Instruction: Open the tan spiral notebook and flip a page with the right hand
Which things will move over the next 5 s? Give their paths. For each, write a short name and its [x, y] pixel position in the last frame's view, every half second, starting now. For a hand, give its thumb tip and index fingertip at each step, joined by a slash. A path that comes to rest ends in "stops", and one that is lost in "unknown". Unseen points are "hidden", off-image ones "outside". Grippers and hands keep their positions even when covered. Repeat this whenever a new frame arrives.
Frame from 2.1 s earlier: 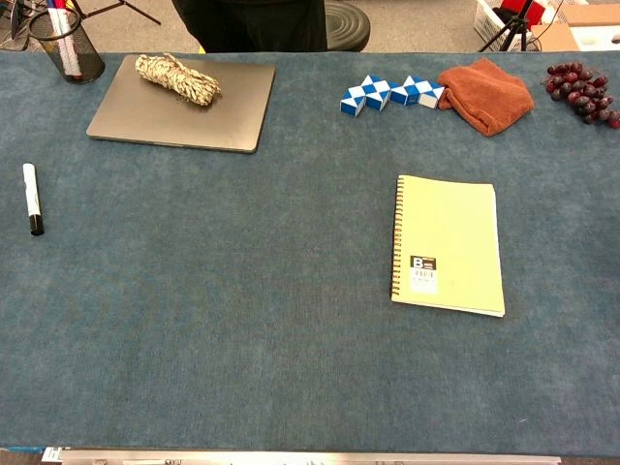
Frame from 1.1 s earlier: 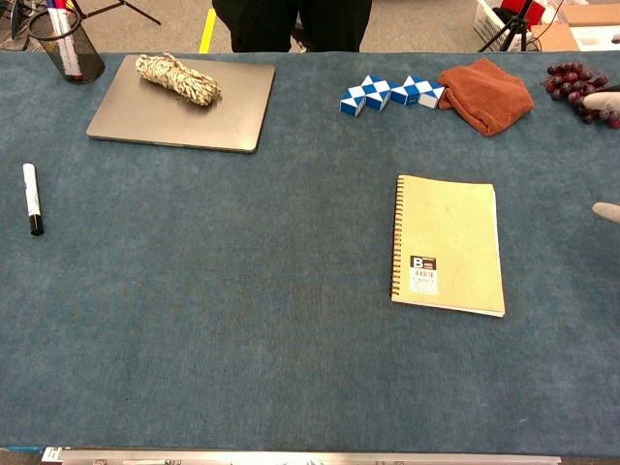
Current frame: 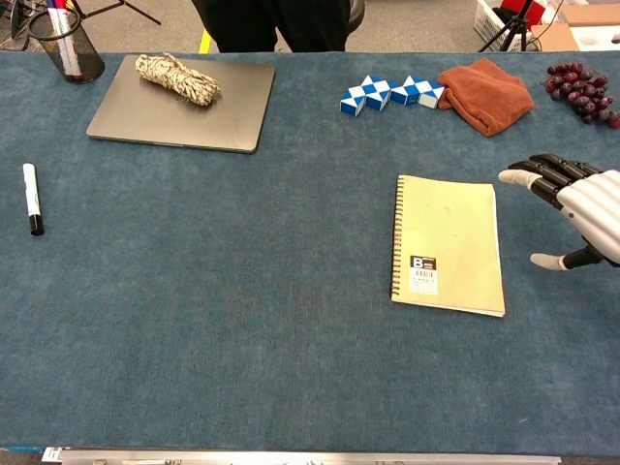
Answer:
tan spiral notebook: [448, 245] [448, 245] [448, 245] [448, 245] [442, 243] [434, 238] [428, 232] [418, 226] [404, 216] [395, 210] [386, 207]
right robot hand: [531, 258]/[499, 175] [515, 263]/[486, 182] [503, 264]/[474, 187] [500, 267]/[470, 189] [495, 263]/[468, 182] [487, 255]/[461, 171] [482, 241]/[459, 152] [471, 224]/[456, 130] [445, 198]/[434, 108] [416, 174]/[400, 100] [381, 159]/[362, 96]

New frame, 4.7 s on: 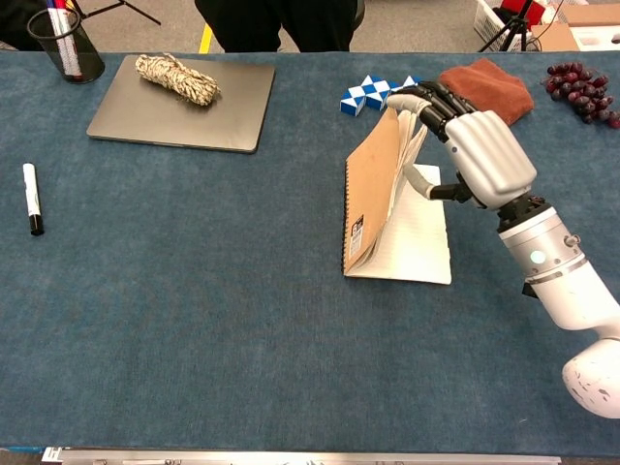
tan spiral notebook: [393, 209] [381, 205] [352, 202] [336, 202] [336, 204] [338, 206] [339, 210] [338, 214] stops
right robot hand: [405, 167]/[387, 101] [366, 154]/[346, 93] [321, 156]/[298, 99] [307, 169]/[282, 116] [326, 183]/[300, 130] [363, 202]/[335, 153] [402, 227]/[369, 184] [418, 247]/[385, 209] [408, 232]/[378, 191] [387, 223]/[358, 181] [383, 232]/[352, 196]

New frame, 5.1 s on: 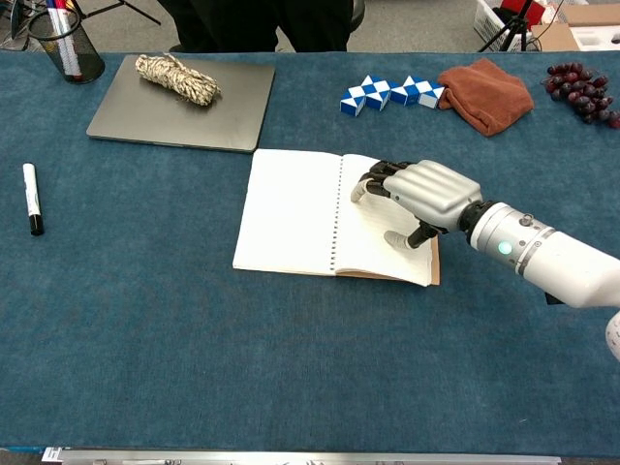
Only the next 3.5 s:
tan spiral notebook: [337, 215] [337, 215] [338, 214] [344, 216] [348, 214] stops
right robot hand: [385, 234]/[353, 200] [399, 234]/[366, 201] [371, 245]/[333, 209] [386, 262]/[346, 231] [402, 231]/[362, 195] [444, 184]/[408, 138] [520, 149]/[491, 92] [591, 139]/[568, 75]

